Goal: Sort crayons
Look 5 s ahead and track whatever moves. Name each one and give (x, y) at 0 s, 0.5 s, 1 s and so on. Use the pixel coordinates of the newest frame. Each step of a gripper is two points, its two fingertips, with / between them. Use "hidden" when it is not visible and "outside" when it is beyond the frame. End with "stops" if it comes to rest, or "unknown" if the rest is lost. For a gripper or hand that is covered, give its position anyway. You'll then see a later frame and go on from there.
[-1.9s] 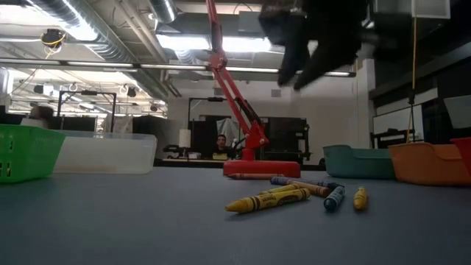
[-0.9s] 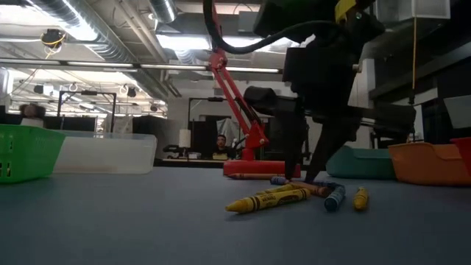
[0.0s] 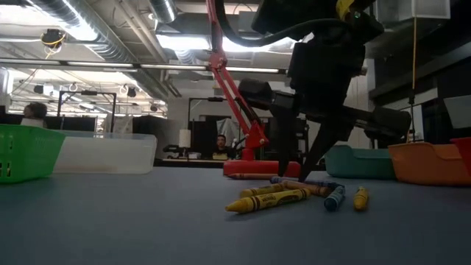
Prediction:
orange crayon: (306, 188) (298, 189) (288, 189) (271, 148) (269, 112) (324, 95) (382, 87) (434, 117) (450, 136) (450, 137) hidden
yellow crayon: (265, 191) (266, 191) (252, 191) (246, 190) (241, 189) stops
yellow crayon: (268, 201) (268, 201) (255, 202) stops
robot's left gripper: outside outside outside (39, 93)/(37, 81) (120, 105)/(126, 98) (163, 109)/(170, 106) (220, 89)/(229, 81) (230, 90)/(239, 84) (233, 96)/(243, 90) (242, 98)/(251, 91) (247, 79)/(256, 69)
robot's right gripper: (296, 178)/(280, 173) (298, 195)/(285, 190) (294, 195)/(290, 193) (278, 164)/(274, 163) (282, 112)/(279, 112) (323, 91)/(319, 91) (403, 90)/(399, 90) (461, 119)/(457, 120) outside outside outside/(464, 138)

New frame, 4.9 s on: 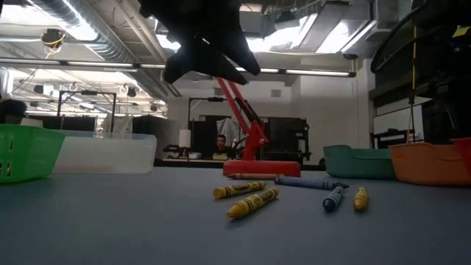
yellow crayon: (241, 189) (241, 189) (240, 189) (235, 188) (237, 188) (237, 188) (247, 180) (255, 105) (261, 46) hidden hidden
robot's left gripper: (248, 82)/(257, 72) (251, 117)/(261, 108) (248, 173)/(259, 171) (244, 194)/(254, 194) (245, 196)/(247, 196) (246, 195)/(246, 195) (260, 181)/(261, 181) (307, 122)/(307, 121) (243, 28)/(243, 27) outside outside
robot's right gripper: outside/(464, 138) outside/(464, 138) outside/(466, 138) outside/(464, 134) (436, 77)/(421, 84) (386, 29)/(373, 41) (357, 40)/(344, 52) (346, 86)/(334, 94) (335, 97)/(325, 105) (310, 102)/(304, 108) (307, 141)/(305, 143)

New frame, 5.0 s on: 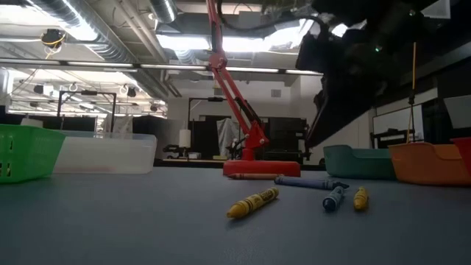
dark blue crayon: (312, 183) (312, 183) (312, 183) (312, 183) (312, 182) (312, 182) (312, 182) (311, 173) (310, 122) (353, 78) (412, 72)
robot's left gripper: outside outside outside outside outside (3, 133)/outside (99, 77)/(102, 71) (154, 69)/(160, 64) (175, 81)/(181, 76) (206, 56)/(210, 47) (242, 28)/(248, 14)
robot's right gripper: (307, 141)/(305, 143) (303, 147)/(302, 147) (302, 146)/(303, 147) (302, 153)/(303, 153) (301, 176)/(305, 176) (302, 182)/(306, 181) (303, 182)/(304, 182) (305, 178)/(305, 178) (299, 113)/(300, 114) (349, 72)/(348, 74) (462, 73)/(457, 74)

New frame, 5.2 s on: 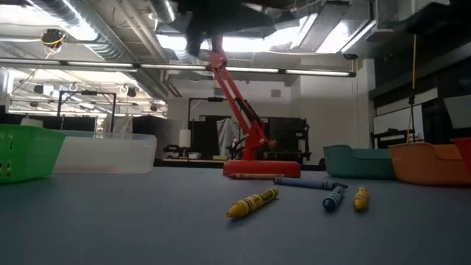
teal crayon: (333, 198) (333, 198) (333, 198) (333, 198) (332, 197) (327, 196) (323, 195) (320, 192) (318, 189) (316, 186) (316, 183)
robot's left gripper: (275, 19)/(283, 3) (360, 12)/outside (345, 94)/(362, 84) (341, 170)/(360, 166) (328, 180)/(346, 179) (317, 185)/(333, 185) (326, 172)/(344, 168) (320, 179)/(337, 177) (316, 194)/(332, 193) (313, 191)/(314, 191) (314, 187)/(315, 187)

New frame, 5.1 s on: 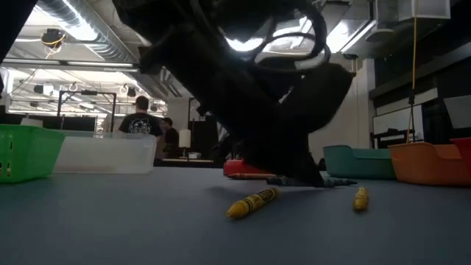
teal crayon: (316, 182) (315, 97) hidden hidden hidden hidden hidden hidden hidden hidden hidden
robot's left gripper: (314, 179)/(314, 178) (323, 99)/(323, 99) outside outside outside outside outside outside (255, 47)/(275, 19) (258, 161)/(280, 151) (245, 204)/(265, 203)

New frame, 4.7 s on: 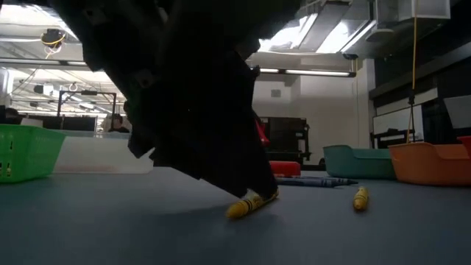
yellow crayon: (252, 203) (248, 200) (243, 197) (200, 111) (177, 4) hidden hidden hidden hidden hidden hidden
robot's left gripper: (250, 190)/(272, 185) (240, 207)/(256, 208) (240, 209)/(241, 210) (199, 129)/(200, 128) outside (17, 24)/(16, 23) outside outside outside (14, 127)/(8, 126) (22, 116)/(17, 114)
robot's right gripper: outside outside (398, 50)/(383, 56) (324, 62)/(321, 67) (293, 80)/(297, 84) (288, 102)/(292, 105) (289, 107)/(292, 110) (288, 107)/(292, 110) (287, 111)/(292, 112) (290, 154)/(294, 152) (297, 180)/(300, 176)

